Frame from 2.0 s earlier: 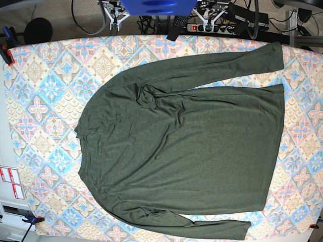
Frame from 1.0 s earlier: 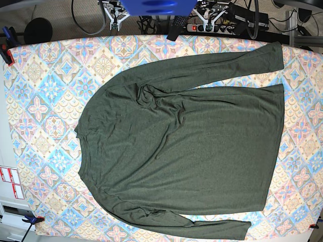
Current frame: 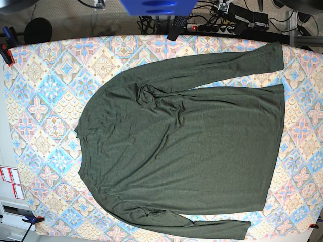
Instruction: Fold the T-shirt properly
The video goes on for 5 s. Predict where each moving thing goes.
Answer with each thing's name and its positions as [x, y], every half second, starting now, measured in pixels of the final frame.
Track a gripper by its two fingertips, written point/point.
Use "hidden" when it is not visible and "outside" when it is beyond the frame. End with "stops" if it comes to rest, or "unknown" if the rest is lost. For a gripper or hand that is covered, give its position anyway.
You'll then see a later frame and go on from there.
robot's left gripper: outside outside [232, 12]/[231, 12] [257, 35]/[252, 36] [263, 47]/[255, 53] [263, 42]/[258, 49] [263, 44]/[257, 51] [263, 49]/[258, 57] [261, 51]/[260, 53] [263, 52]/[262, 52] [263, 51]/[262, 51]
robot's right gripper: outside outside [66, 13]/[65, 13] [63, 27]/[63, 27] [73, 29]/[73, 29] [73, 29]/[72, 29] [73, 29]/[72, 29] [73, 29]/[72, 29] [82, 29]/[82, 29] [117, 39]/[113, 40] [120, 70]/[111, 72]

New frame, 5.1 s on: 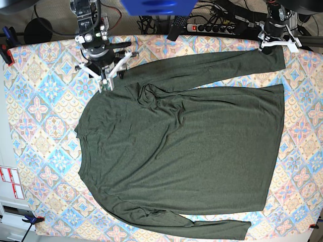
dark green long-sleeved T-shirt: [184, 144] [184, 144] [184, 144] [184, 143] [183, 142] [177, 136] [169, 132] stops
robot's left gripper: [262, 51]/[262, 51] [262, 51]/[262, 51] [262, 51]/[262, 51] [262, 49]/[262, 49] [266, 47]/[266, 48] [269, 42]/[268, 42] [270, 47]/[269, 47] [267, 44]/[267, 44] [252, 33]/[247, 36] [258, 27]/[249, 32] [262, 38]/[252, 42]
robot's right gripper: [121, 73]/[109, 75] [114, 83]/[104, 81] [117, 83]/[109, 80] [116, 86]/[110, 83] [112, 84]/[111, 84] [91, 64]/[90, 63] [84, 64]/[83, 64] stops

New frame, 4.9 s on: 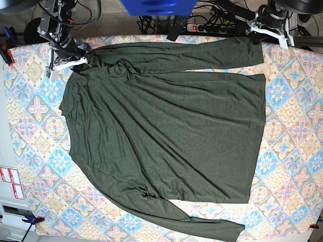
dark green long-sleeved T-shirt: [168, 131] [168, 131] [168, 131] [168, 130] [167, 131] [166, 136] [166, 141] [166, 144] stops
robot's left gripper: [261, 36]/[251, 41] [261, 40]/[250, 44] [256, 41]/[250, 44] [254, 41]/[253, 42] [252, 41]/[252, 41] [261, 75]/[260, 75] [261, 108]/[261, 108] [263, 102]/[262, 102] [261, 93]/[261, 94] [263, 86]/[250, 92] [259, 72]/[246, 77]
robot's right gripper: [85, 65]/[84, 65] [85, 65]/[85, 65] [85, 65]/[85, 65] [85, 65]/[85, 65] [89, 68]/[89, 68] [89, 74]/[89, 74] [88, 94]/[87, 93] [82, 103]/[82, 103] [71, 97]/[71, 96] stops

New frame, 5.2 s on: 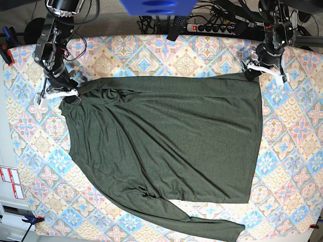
dark green long-sleeved T-shirt: [166, 145] [166, 145] [166, 144] [167, 140] [169, 134] [170, 145] [171, 153] stops
robot's left gripper: [258, 70]/[246, 76] [254, 80]/[242, 87] [251, 82]/[248, 84] [254, 69]/[253, 69] [269, 62]/[268, 62] [284, 91]/[283, 92] [284, 107]/[283, 108] [275, 118]/[274, 119] [286, 105]/[274, 112] [279, 94]/[268, 100] [268, 97]/[257, 104]
robot's right gripper: [76, 97]/[76, 96] [76, 96]/[75, 96] [76, 96]/[75, 96] [77, 84]/[76, 84] [72, 81]/[72, 80] [71, 106]/[71, 105] [82, 120]/[82, 119] [87, 132]/[86, 131] [83, 134]/[77, 129] [83, 117]/[77, 112] [83, 116]/[78, 112]

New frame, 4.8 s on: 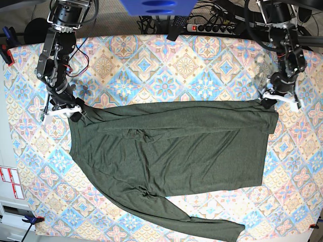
dark green long-sleeved T-shirt: [170, 154] [170, 154] [170, 154] [170, 154] [171, 153] [171, 149] [170, 135] [166, 121] [164, 112] stops
robot's left gripper: [273, 97]/[262, 104] [263, 101]/[252, 107] [258, 105]/[257, 106] [258, 105]/[257, 105] [258, 104]/[257, 105] [262, 99]/[261, 100] [267, 83]/[266, 84] [266, 66]/[265, 66] [268, 54]/[267, 55] [273, 53]/[264, 55] [294, 61]/[283, 64]
robot's right gripper: [83, 115]/[78, 111] [83, 116]/[77, 111] [86, 107]/[79, 102] [88, 102]/[83, 95] [90, 119]/[85, 111] [85, 113]/[84, 112] [75, 89]/[74, 88] [68, 63]/[67, 62] [68, 60]/[68, 59] [66, 52]/[63, 46] [57, 47]/[55, 40]

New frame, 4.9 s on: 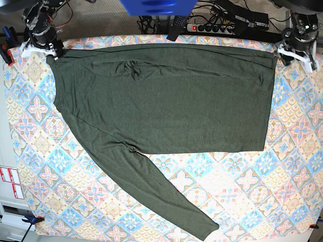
robot's left gripper: [293, 58]/[282, 62] [296, 79]/[285, 83] [299, 118]/[289, 123] [281, 137]/[271, 143] [268, 138]/[258, 142] [254, 136]/[247, 138] [256, 127]/[255, 127] [263, 123]/[262, 123] [260, 116]/[259, 116] [258, 114]/[257, 114] [258, 114]/[257, 114]
robot's right gripper: [63, 51]/[61, 45] [50, 54]/[48, 47] [71, 86]/[67, 80] [91, 99]/[84, 94] [92, 99]/[85, 95] [92, 103]/[85, 99] [91, 116]/[84, 111] [88, 122]/[80, 119] [88, 132]/[77, 131] [85, 130]/[71, 128] [84, 129]/[84, 129]

